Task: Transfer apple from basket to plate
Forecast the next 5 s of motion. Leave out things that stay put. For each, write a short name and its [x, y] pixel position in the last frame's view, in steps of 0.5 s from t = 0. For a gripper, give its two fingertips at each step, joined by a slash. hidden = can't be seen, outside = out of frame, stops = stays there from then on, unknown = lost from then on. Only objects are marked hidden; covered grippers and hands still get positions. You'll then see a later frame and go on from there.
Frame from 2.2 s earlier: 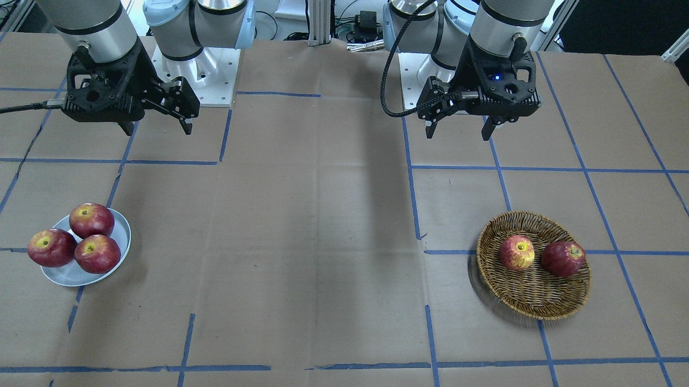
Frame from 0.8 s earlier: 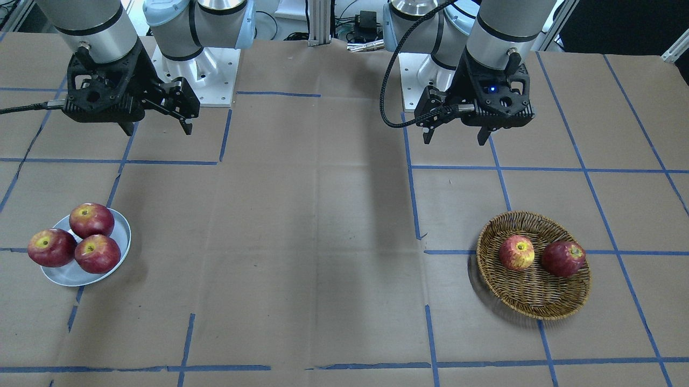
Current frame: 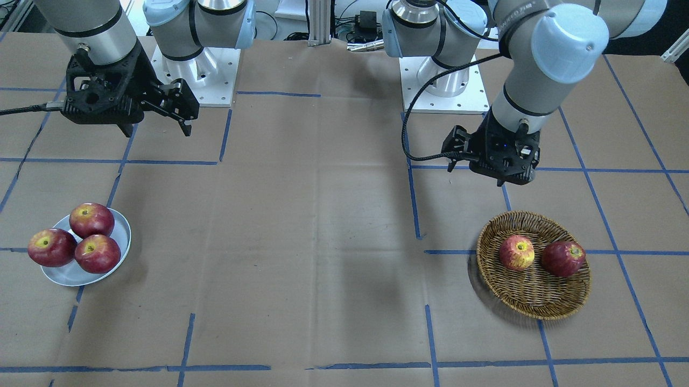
red-yellow apple: [517, 253] [517, 253] [517, 253] [517, 253] [517, 253] [506, 252] [493, 251] [453, 252] [368, 255] [331, 255] [313, 254]
robot's left gripper: [495, 182]/[451, 169] [527, 228]/[486, 208] [544, 261]/[504, 239] [532, 266]/[496, 244] [529, 265]/[495, 243] [523, 266]/[497, 250] [523, 262]/[499, 251] [464, 251]/[439, 248] [375, 254]/[350, 254] [323, 265]/[298, 264] [325, 258]/[301, 257]
robot's right gripper: [187, 133]/[134, 134] [184, 145]/[130, 145] stops

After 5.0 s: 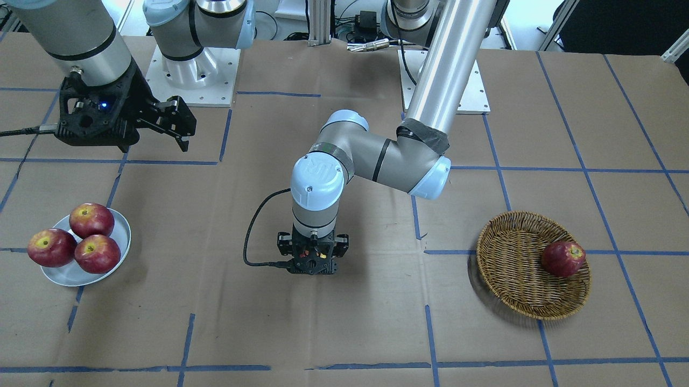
red-yellow apple: [313, 254] [313, 254] [313, 254] [313, 254] [313, 254] [313, 254] hidden hidden hidden hidden [188, 260]
robot's left gripper: [325, 258]/[300, 257] [327, 256]/[300, 255] [340, 248]/[300, 247] [417, 208]/[370, 204] [481, 158]/[431, 154] [493, 146]/[443, 143] [495, 139]/[445, 135] stops
robot's right gripper: [184, 147]/[130, 148] [184, 148]/[130, 148] [184, 147]/[130, 148] [186, 153]/[132, 153] [242, 184]/[191, 185] [307, 222]/[261, 221] [331, 252]/[290, 250] [332, 260]/[294, 258] [327, 261]/[298, 260] [312, 263]/[287, 262] [213, 264]/[184, 264]

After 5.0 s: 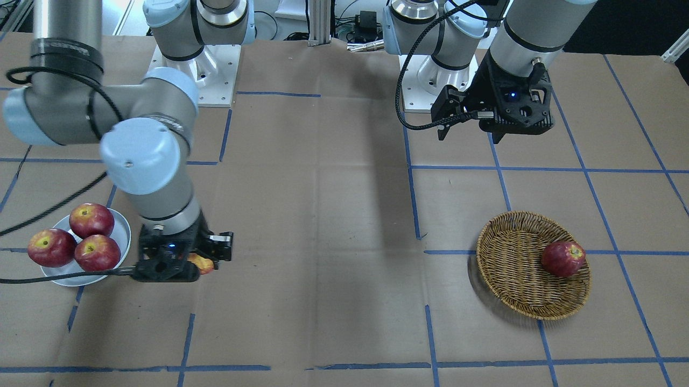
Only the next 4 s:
red-yellow apple: [196, 260] [85, 256] [68, 244] [62, 230] stops
robot's right gripper: [221, 264]/[192, 264] [110, 261]/[79, 265] [79, 240]/[50, 244] [85, 232]/[58, 237] [85, 232]/[43, 238] [63, 245]/[10, 253] [97, 223]/[38, 229] [174, 169]/[117, 172] [181, 159]/[126, 159]

